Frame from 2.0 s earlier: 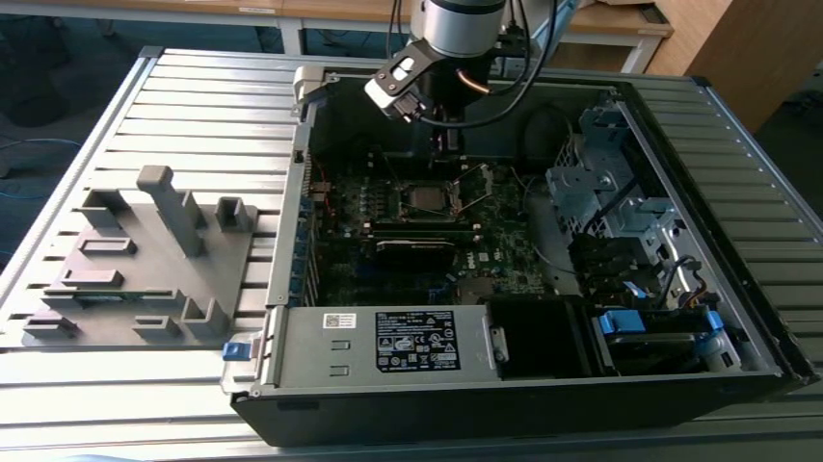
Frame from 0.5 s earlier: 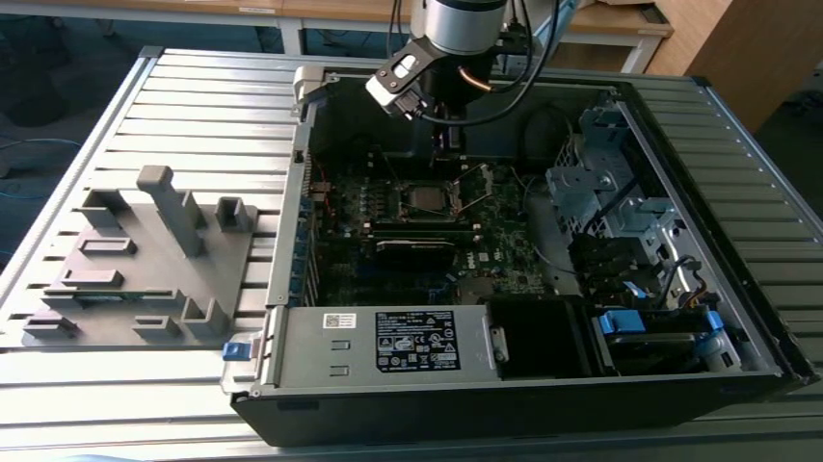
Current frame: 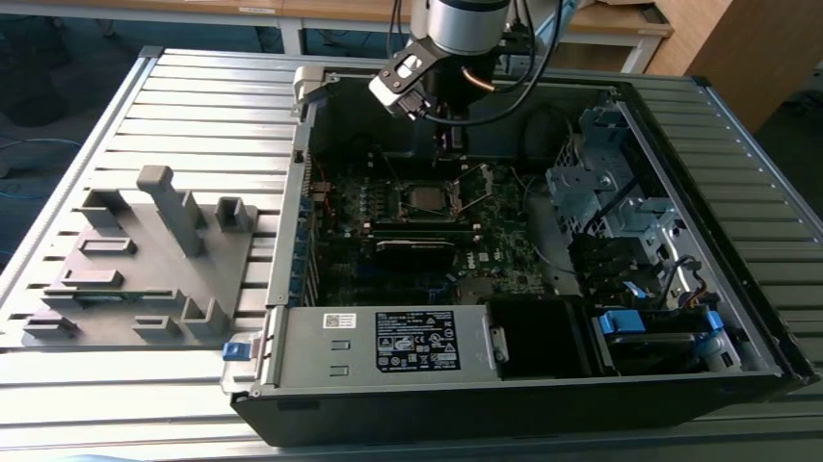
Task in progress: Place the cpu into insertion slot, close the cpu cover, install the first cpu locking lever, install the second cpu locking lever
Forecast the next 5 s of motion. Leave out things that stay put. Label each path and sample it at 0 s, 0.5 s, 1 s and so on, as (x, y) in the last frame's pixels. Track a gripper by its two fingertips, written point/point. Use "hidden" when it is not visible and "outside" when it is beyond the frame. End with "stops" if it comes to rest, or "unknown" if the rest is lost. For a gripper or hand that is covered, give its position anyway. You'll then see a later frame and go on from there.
gripper: (444, 170)/(444, 170) (448, 170)/(448, 170) (449, 170)/(449, 170) (450, 170)/(450, 170) (450, 169)/(450, 169) (450, 169)/(450, 169) (452, 169)/(451, 169) (456, 169)/(456, 169) stops

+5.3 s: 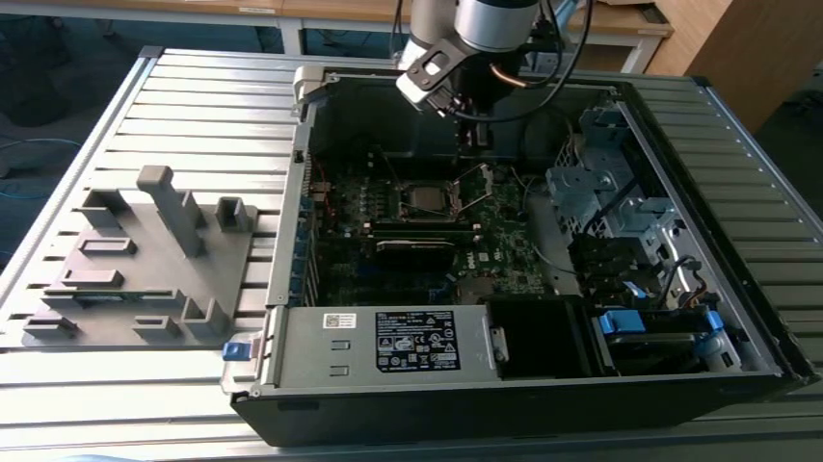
gripper: (463, 167)/(463, 167) (469, 167)/(469, 167) (475, 167)/(475, 167) (482, 167)/(482, 167) (489, 167)/(489, 167) (495, 167)/(495, 167) (502, 167)/(502, 166) stops

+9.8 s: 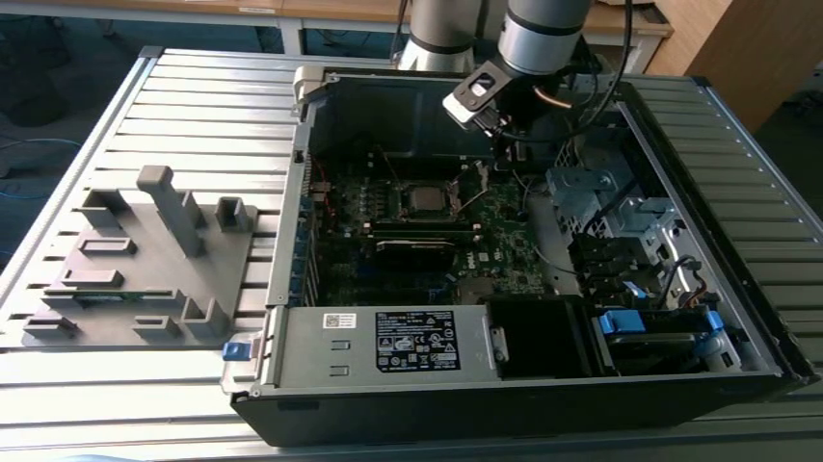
metal CPU socket cover: (469, 187) (464, 186) (448, 190) (428, 198) stops
gripper: (497, 177)/(497, 177) (484, 177)/(484, 177) (471, 177)/(471, 177) (460, 178)/(460, 178) (457, 178)/(457, 178) (457, 178)/(457, 178) (456, 178)/(456, 178) (451, 179)/(451, 179) (448, 182)/(448, 182) stops

